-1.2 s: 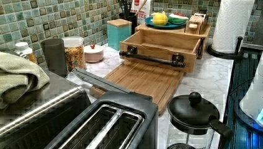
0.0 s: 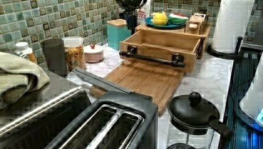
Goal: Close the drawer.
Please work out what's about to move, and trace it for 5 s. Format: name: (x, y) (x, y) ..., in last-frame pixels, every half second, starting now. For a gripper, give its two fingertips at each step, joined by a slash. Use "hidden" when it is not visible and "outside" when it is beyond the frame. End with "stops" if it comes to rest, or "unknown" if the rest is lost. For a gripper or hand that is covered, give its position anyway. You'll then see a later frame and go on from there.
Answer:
wooden drawer with black handle: (162, 49) (162, 49) (162, 49) (162, 49) (162, 49) (163, 48) (165, 45) (169, 40) (172, 37) stops
robot gripper: (132, 34)/(131, 30) (131, 43)/(132, 40) (131, 52)/(132, 51) (138, 66)/(139, 64) (143, 74)/(144, 72) (148, 71)/(149, 70) (152, 65)/(153, 64) (156, 56)/(157, 54) (159, 50)/(160, 49) stops

